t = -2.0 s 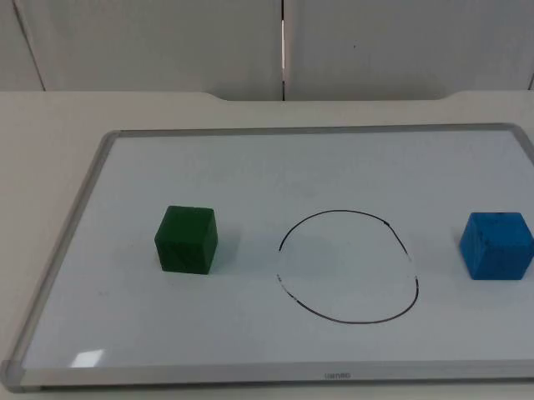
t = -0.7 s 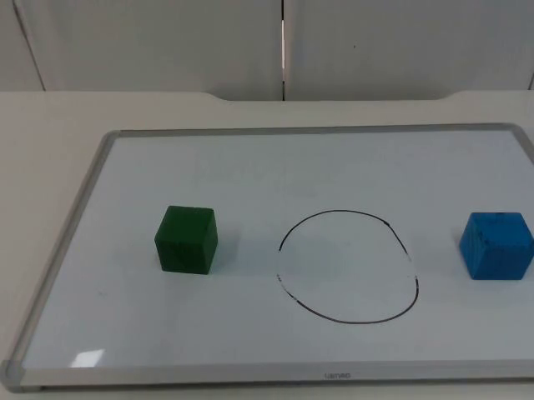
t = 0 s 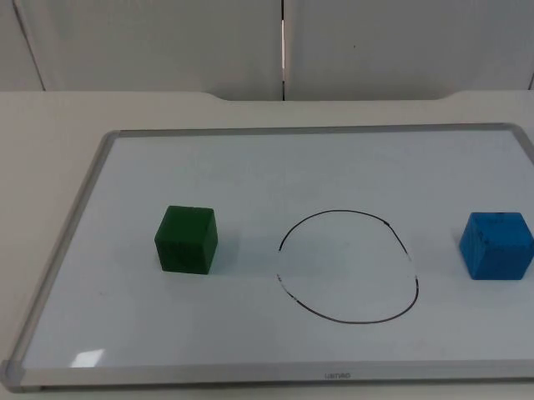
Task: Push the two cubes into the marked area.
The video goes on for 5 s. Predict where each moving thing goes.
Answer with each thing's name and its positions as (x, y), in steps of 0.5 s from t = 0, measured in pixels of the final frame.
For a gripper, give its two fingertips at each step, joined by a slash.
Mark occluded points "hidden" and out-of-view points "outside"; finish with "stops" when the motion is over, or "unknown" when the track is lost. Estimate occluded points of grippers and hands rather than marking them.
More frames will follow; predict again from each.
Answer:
robot's left gripper: outside outside outside outside outside (64, 171)/(64, 171) (82, 199)/(82, 199) (121, 188)/(121, 188) (144, 230)/(144, 230) (145, 249)/(145, 249) (155, 254)/(155, 254)

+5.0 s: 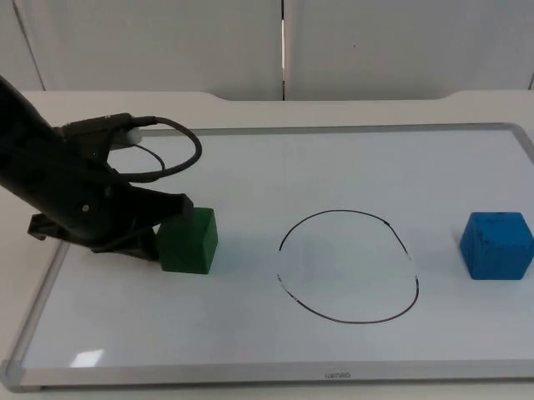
green cube: (187, 239) (202, 239) (206, 238) (220, 241) (233, 243) (259, 248) (264, 249) (282, 253) (299, 258) (312, 261) (324, 262)
robot's left gripper: (155, 254)/(155, 254) (174, 261)/(174, 261) (180, 255)/(180, 255) (193, 256)/(193, 256) (207, 261)/(207, 261) (231, 255)/(231, 255) (236, 257)/(236, 257) (253, 261)/(253, 261) (269, 264)/(269, 264) (287, 277)/(287, 277) (293, 271)/(293, 271)

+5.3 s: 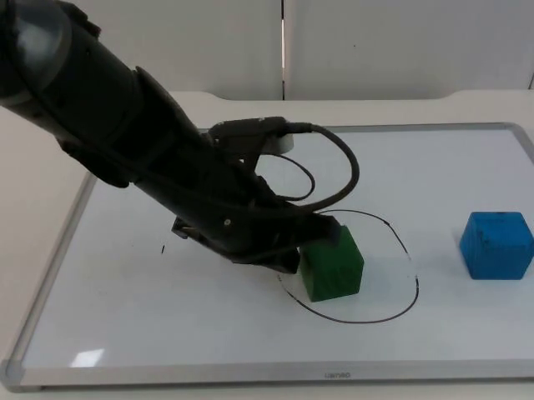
robot's left gripper: (294, 265)/(294, 265) (285, 135)/(285, 135) outside outside stops

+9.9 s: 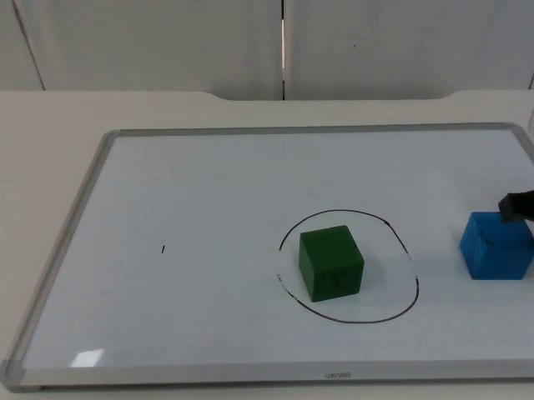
blue cube: (496, 246) (488, 246) (475, 246) (473, 246) (471, 246) (469, 246) (461, 248) (454, 250) (445, 251) (424, 255) (413, 257)
robot's right gripper: outside outside (524, 251)/(524, 251) (519, 244)/(519, 244) (517, 238)/(517, 238) (510, 240)/(511, 240) (499, 243)/(499, 243) (500, 248)/(500, 248) (480, 249)/(481, 249) (471, 250)/(471, 250) (470, 252)/(470, 252)

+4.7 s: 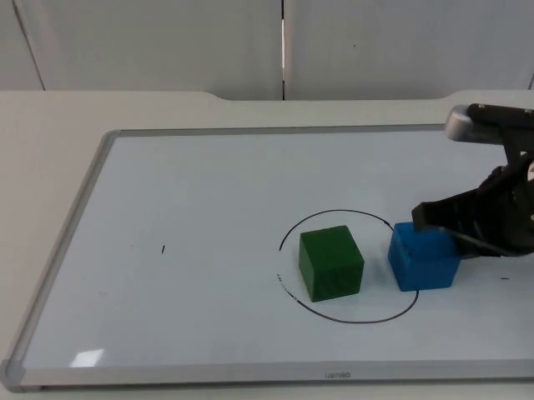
blue cube: (424, 255) (406, 258) (389, 261) stops
robot's right gripper: (471, 251)/(471, 251) (452, 254)/(452, 254) (433, 248)/(433, 248) (440, 248)/(440, 248) (529, 111)/(529, 111) outside stops

